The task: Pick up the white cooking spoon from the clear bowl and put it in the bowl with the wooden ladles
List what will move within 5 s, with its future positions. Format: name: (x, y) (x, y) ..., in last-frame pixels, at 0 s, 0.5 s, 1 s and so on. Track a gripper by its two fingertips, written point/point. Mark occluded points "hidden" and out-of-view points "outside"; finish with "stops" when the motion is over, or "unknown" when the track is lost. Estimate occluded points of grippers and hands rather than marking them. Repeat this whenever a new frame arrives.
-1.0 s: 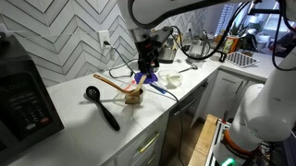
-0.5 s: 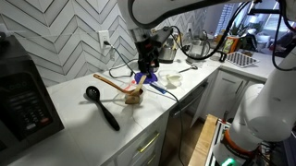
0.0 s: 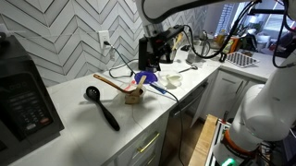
white cooking spoon: (173, 77) (173, 77) (173, 77) (173, 77) (173, 77) (173, 77) (173, 77) (173, 77) (173, 77) (170, 76) (165, 73)
gripper: (168, 62)/(160, 71) (178, 64)/(169, 72) (181, 65)/(174, 72) (185, 68)/(178, 74) (186, 70)/(181, 75) (186, 69)/(186, 74) (187, 68)/(189, 73) (180, 68)/(186, 71) (173, 74)/(178, 77) (172, 77)/(173, 78) (171, 75)/(171, 75)

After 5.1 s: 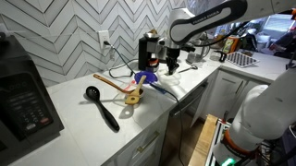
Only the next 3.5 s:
white cooking spoon: (165, 73) (154, 72) (148, 72) (137, 71) (132, 79) (126, 86) (123, 89) (123, 88)
wooden spatula with a hole: (136, 92) (136, 92) (136, 92) (136, 92) (134, 93) (131, 96) (129, 99) (129, 98)
gripper: (171, 74)/(171, 75) (157, 77)/(157, 78) (152, 78)/(152, 79) (140, 78)/(140, 79) (136, 86)/(136, 87) (128, 89)/(129, 92) (124, 83)/(128, 94) (124, 69)/(128, 84)

